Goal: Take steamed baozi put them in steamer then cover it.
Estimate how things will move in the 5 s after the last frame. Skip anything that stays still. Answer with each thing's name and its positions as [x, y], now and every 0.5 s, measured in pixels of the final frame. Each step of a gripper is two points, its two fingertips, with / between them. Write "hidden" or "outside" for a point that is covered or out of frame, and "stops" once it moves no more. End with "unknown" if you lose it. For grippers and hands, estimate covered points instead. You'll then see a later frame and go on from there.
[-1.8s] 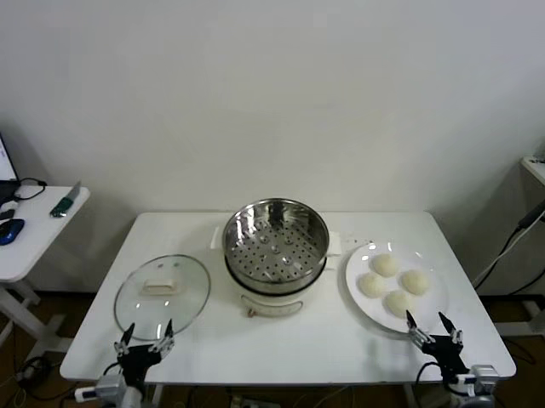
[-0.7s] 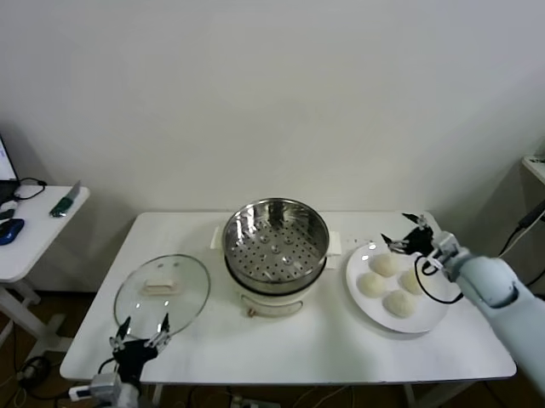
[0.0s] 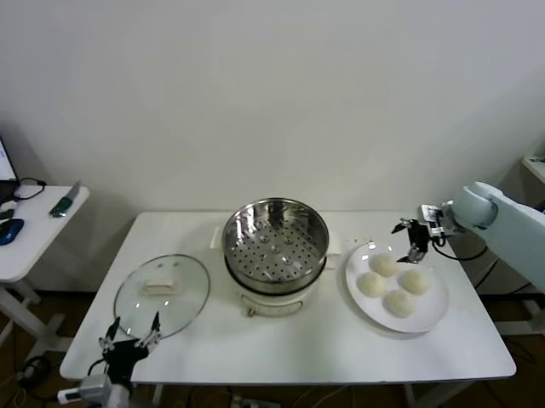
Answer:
white baozi: [385, 265] [385, 265] [385, 265] [384, 265] [385, 255] [361, 209] [305, 206] [283, 218] [278, 224] stops
robot's left gripper: [117, 316]/[155, 310] [108, 319]/[147, 312] [104, 322]/[143, 315] [102, 323]/[141, 315] [100, 321]/[139, 313] [100, 318]/[140, 311] [105, 317]/[144, 310] [106, 317]/[145, 310] [101, 318]/[140, 311] stops
robot's right gripper: [396, 236]/[400, 264] [390, 246]/[398, 272] [388, 250]/[397, 275] [386, 254]/[392, 275] [384, 247]/[391, 267] [356, 195]/[370, 215] [289, 197]/[313, 211] [272, 216]/[296, 223] [270, 218]/[292, 225] [267, 219]/[294, 228] [282, 194]/[309, 209]

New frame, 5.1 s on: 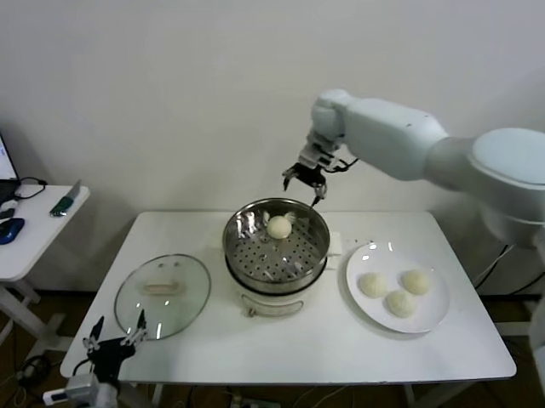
white baozi: [371, 285] [371, 285] [371, 285] [371, 285] [371, 285] [372, 264] [337, 225] [290, 220] [258, 234] [253, 243] [254, 245]
robot's right gripper: [294, 189]/[319, 207] [354, 214]/[368, 241] [374, 253]/[384, 281] [375, 268]/[384, 296] [372, 275]/[379, 297] [372, 258]/[380, 280] [342, 205]/[351, 229] [280, 208]/[289, 232] [256, 226]/[264, 248] [255, 233]/[262, 255] [254, 230]/[264, 257]

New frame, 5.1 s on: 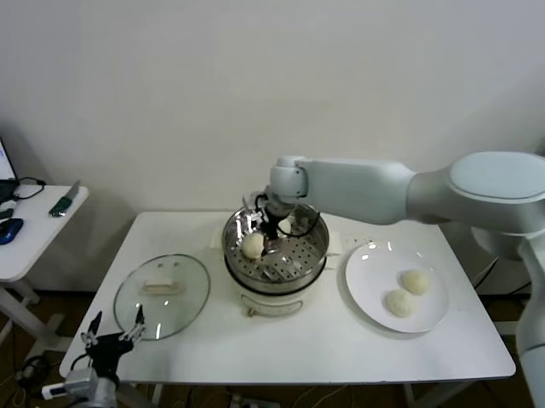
white baozi: [399, 303] [399, 303] [399, 303] [399, 303] [399, 303] [397, 301] [395, 278] [365, 217] [319, 229] [280, 250] [278, 257]
robot's left gripper: [99, 310]/[139, 304] [99, 308]/[139, 302] [98, 310]/[138, 303] [99, 313]/[139, 306] [99, 315]/[138, 308] [97, 315]/[137, 308] [96, 314]/[136, 306] [97, 313]/[137, 306] [94, 313]/[134, 305] [89, 315]/[130, 307] [87, 316]/[128, 308]
robot's right gripper: [258, 227]/[267, 255] [325, 217]/[337, 245] [388, 249]/[400, 279] [404, 272]/[416, 302] [398, 284]/[410, 313] [397, 289]/[408, 314] [393, 272]/[405, 295] [358, 204]/[378, 224] [289, 212]/[318, 225] [267, 252]/[296, 258] [267, 265]/[295, 271]

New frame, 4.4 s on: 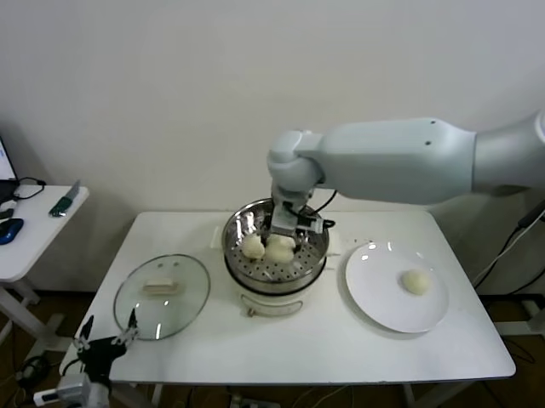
white baozi: [280, 249] [278, 256] [276, 263] [274, 269] stops
white baozi: [415, 281] [415, 281] [415, 281] [415, 281] [415, 281] [415, 281] [415, 281] [415, 281] [414, 278] [416, 263] [398, 237]
robot's right gripper: [268, 247]/[298, 254] [267, 263]/[295, 269] [262, 265]/[293, 273] [278, 244]/[310, 256] [346, 222]/[370, 247] [400, 240]/[416, 268] [414, 256]/[428, 283] [414, 264]/[426, 291] [414, 268]/[425, 293] [416, 265]/[425, 287] [404, 229]/[413, 252]

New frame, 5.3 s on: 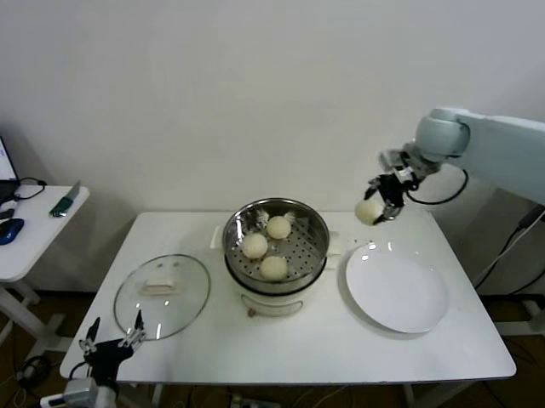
white baozi: [370, 212] [337, 225] [305, 238] [297, 244] stops
robot's left gripper: [97, 316]/[138, 308] [92, 317]/[133, 309] [87, 319]/[128, 310] [86, 318]/[127, 308] [87, 317]/[128, 307] [91, 309]/[131, 301] [98, 295]/[136, 290] [91, 291]/[132, 289] [70, 277]/[113, 284] [101, 279]/[129, 293] [137, 284]/[152, 300]
robot's right gripper: [371, 203]/[381, 226] [313, 207]/[323, 231] [298, 227]/[308, 249] [297, 233]/[308, 256] [293, 224]/[305, 251] [283, 182]/[281, 213] [346, 155]/[325, 177] [400, 194]/[371, 206] [419, 273]/[389, 277] [425, 298]/[393, 299] [427, 307]/[394, 307]

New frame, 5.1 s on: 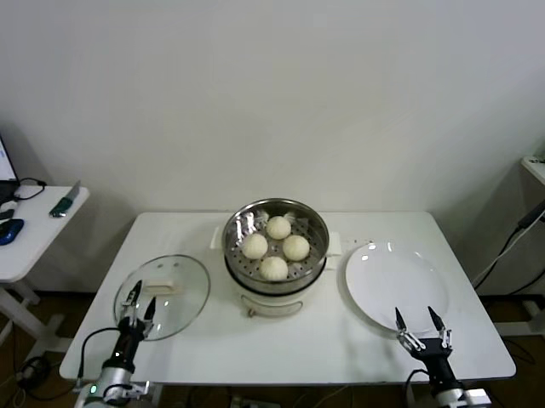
glass lid with white handle: [162, 297] [162, 297] [162, 297] [159, 295] [158, 293] [155, 282] [151, 259] [174, 245] [204, 234] [245, 231] [271, 233]
robot's left gripper: [140, 282]/[155, 297] [150, 273]/[162, 290] [149, 267]/[161, 284] [152, 268]/[158, 279] [152, 273]/[153, 274] [151, 263]/[152, 264] [137, 237]/[139, 239] [154, 216]/[155, 218] [188, 207]/[189, 209] [240, 202]/[240, 204] [266, 203]/[266, 205]
robot's right gripper: [428, 307]/[395, 308] [431, 308]/[397, 308] [429, 307]/[395, 307] [426, 309]/[392, 309] [425, 307]/[391, 307] [429, 302]/[395, 303] [423, 300]/[389, 302] [420, 296]/[386, 299] [421, 293]/[387, 297] [420, 289]/[386, 295] [417, 288]/[384, 293]

